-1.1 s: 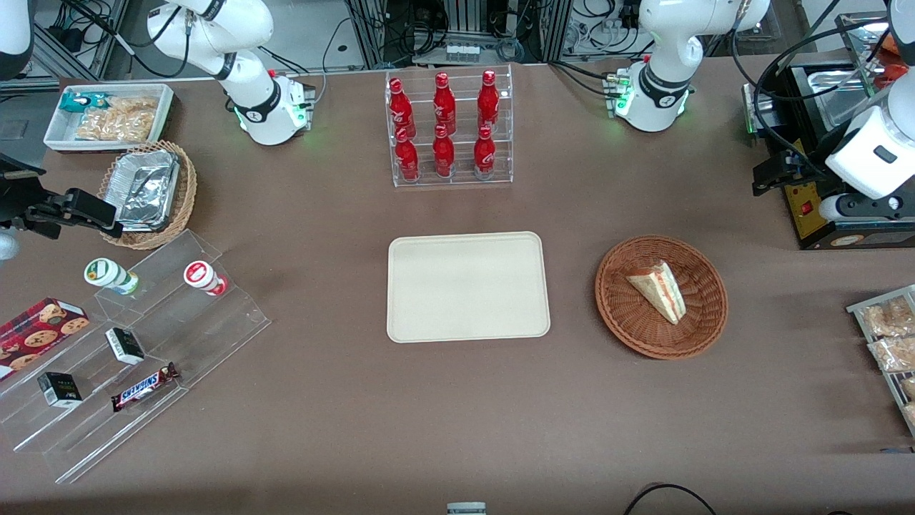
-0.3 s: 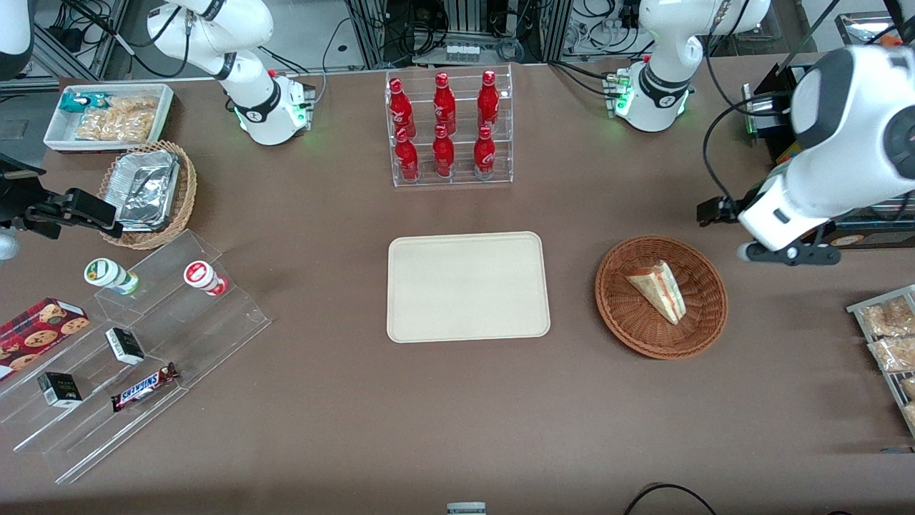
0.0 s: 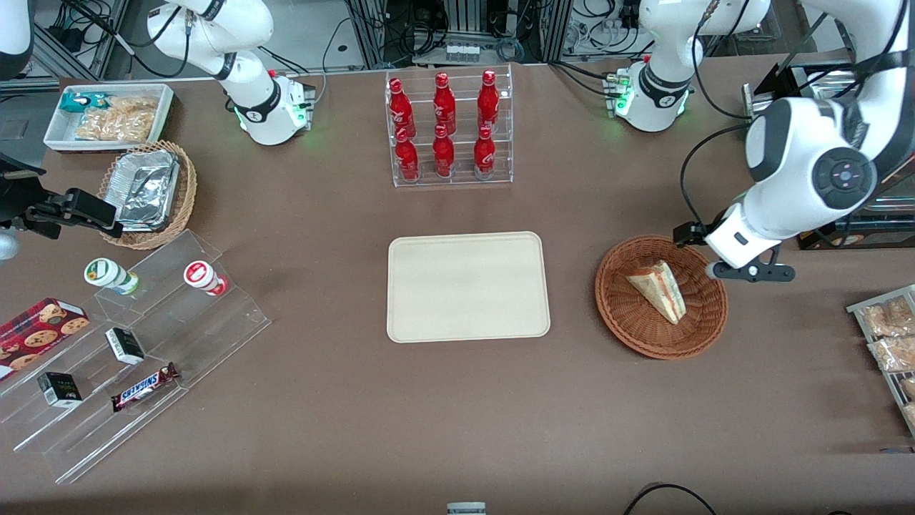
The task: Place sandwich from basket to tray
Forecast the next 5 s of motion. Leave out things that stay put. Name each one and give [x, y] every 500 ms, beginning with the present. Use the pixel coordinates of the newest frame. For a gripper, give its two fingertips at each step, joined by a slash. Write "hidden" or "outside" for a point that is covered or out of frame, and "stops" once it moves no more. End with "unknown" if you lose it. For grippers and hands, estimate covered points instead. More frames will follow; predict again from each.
wrapped triangular sandwich: [659, 290] [659, 290] [659, 293] [661, 293] [663, 292] [627, 303] [550, 305] [483, 283] [467, 279] [460, 283] [459, 283]
gripper: [680, 244]/[725, 246] [661, 261]/[701, 254] [651, 282]/[677, 259] [648, 295]/[663, 268] [655, 280]/[662, 274] [628, 283]/[634, 282] [545, 286]/[552, 285] [480, 264]/[486, 263] [463, 261]/[469, 259] [455, 266]/[461, 265] [446, 273]/[476, 266]

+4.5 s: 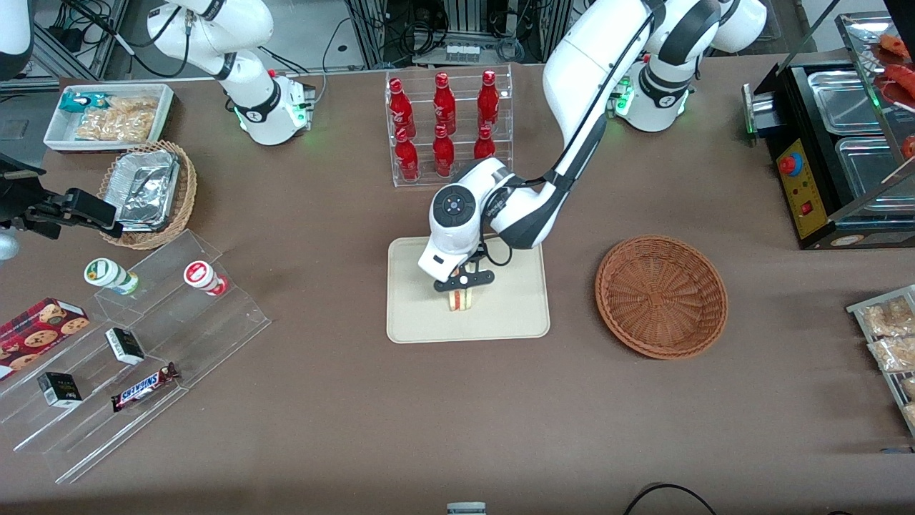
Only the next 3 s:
gripper: [455, 267]/[462, 266] [446, 272]/[479, 265] [480, 261]/[522, 247] [554, 286]/[596, 268] [611, 268]/[657, 251] [653, 246]/[702, 236] [730, 195]/[784, 198]

